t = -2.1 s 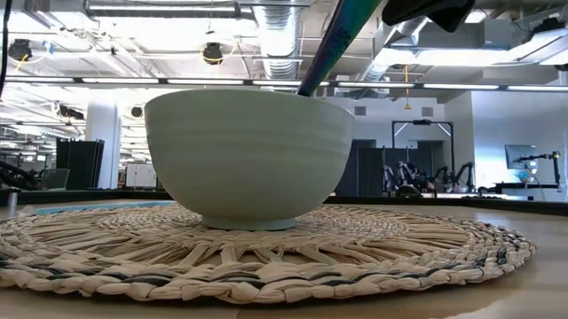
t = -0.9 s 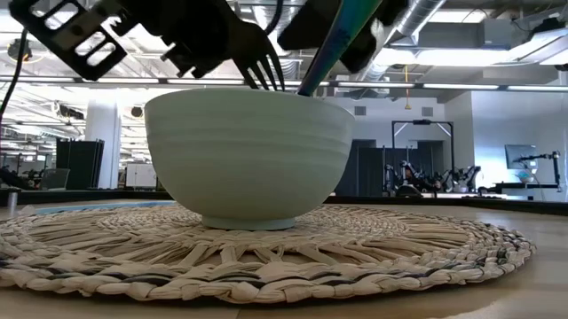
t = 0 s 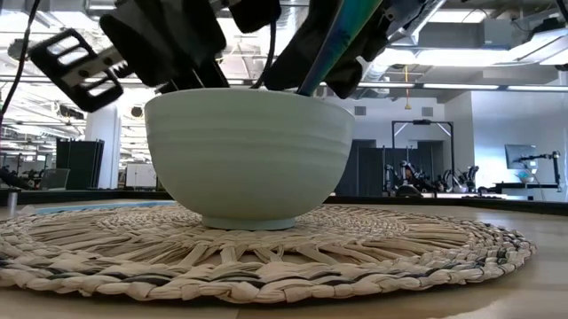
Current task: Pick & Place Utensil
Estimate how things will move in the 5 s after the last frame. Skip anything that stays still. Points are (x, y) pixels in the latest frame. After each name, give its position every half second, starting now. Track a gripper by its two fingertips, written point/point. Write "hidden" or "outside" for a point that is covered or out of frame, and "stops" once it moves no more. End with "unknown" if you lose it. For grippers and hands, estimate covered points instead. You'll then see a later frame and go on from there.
pale green bowl: (249, 157) (250, 145) (252, 138) (267, 143) (288, 130) (239, 151) stops
round woven placemat: (255, 246) (263, 253) (269, 258) stops
iridescent metal utensil: (319, 67) (243, 55) (181, 45) (198, 44) (274, 29) (228, 51) stops
dark metal fork: (162, 49) (146, 50) (133, 52) (131, 55) hidden (172, 50) (153, 57) stops
robot's left gripper: (175, 56)/(178, 54) (140, 90)/(145, 88) (161, 82)/(176, 75) (158, 42)/(172, 32) outside outside outside (204, 21)/(203, 13) (226, 49)/(226, 46) (256, 127)/(258, 125) (259, 151)/(261, 151)
robot's right gripper: (268, 84)/(268, 85) (248, 116)/(248, 118) (250, 141)/(251, 142) (248, 132)/(248, 133) (263, 144)/(263, 145) (256, 128)/(256, 128) (257, 103)/(257, 103) (291, 23)/(291, 30) outside outside (372, 16)/(371, 22)

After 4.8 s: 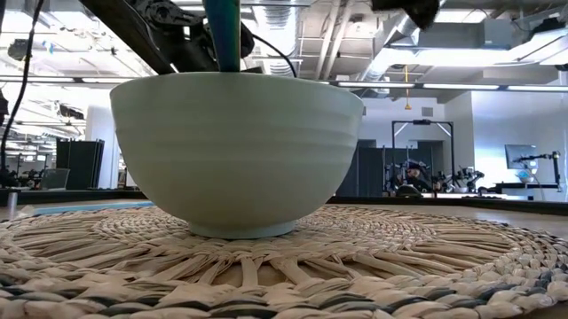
robot's left gripper: (259, 152)/(260, 152) (261, 151)/(262, 150) (258, 166)/(259, 167) (262, 124)/(262, 124) (207, 96)/(207, 95) (206, 149)/(204, 149) (220, 96)/(216, 90) (195, 73)/(197, 70) (192, 97)/(197, 96) (149, 162)/(155, 164) (148, 194)/(154, 194)
robot's right gripper: (369, 2)/(369, 8) (378, 50)/(377, 56) (377, 32)/(376, 40) (377, 33)/(376, 40) (377, 34)/(376, 41) (379, 42)/(378, 49) (380, 45)/(379, 51) stops

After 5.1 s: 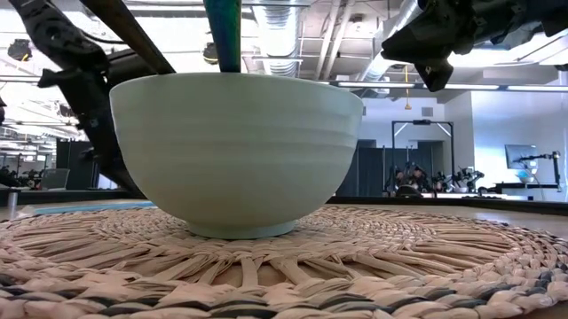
thin blue straw: (100, 207) (96, 207) (89, 204) (126, 116) (162, 44) (197, 35) (232, 36) (251, 62) (257, 79) (255, 83) (255, 83)
robot's left gripper: (144, 197)/(151, 198) (138, 208)/(143, 209) (151, 202)/(151, 202) (200, 105)/(200, 105) outside outside outside (268, 44)/(269, 41) (267, 46)/(269, 39) outside outside

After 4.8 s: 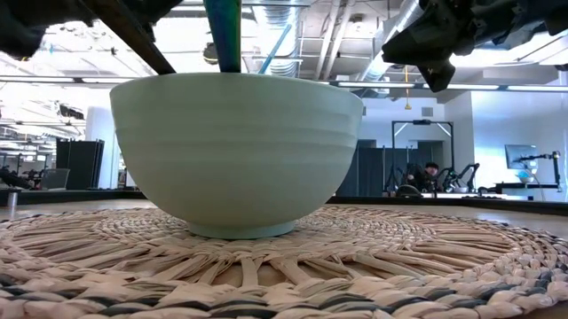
robot's left gripper: outside (154, 14)/(147, 6) (156, 12)/(148, 4) (150, 11)/(143, 4) (153, 44)/(146, 38) (156, 69)/(150, 64) stops
robot's right gripper: (381, 51)/(381, 58) (382, 46)/(381, 53) outside/(408, 5) (467, 6)/(460, 14) (528, 4)/(515, 12) (531, 30)/(518, 37) (518, 40)/(507, 46) stops

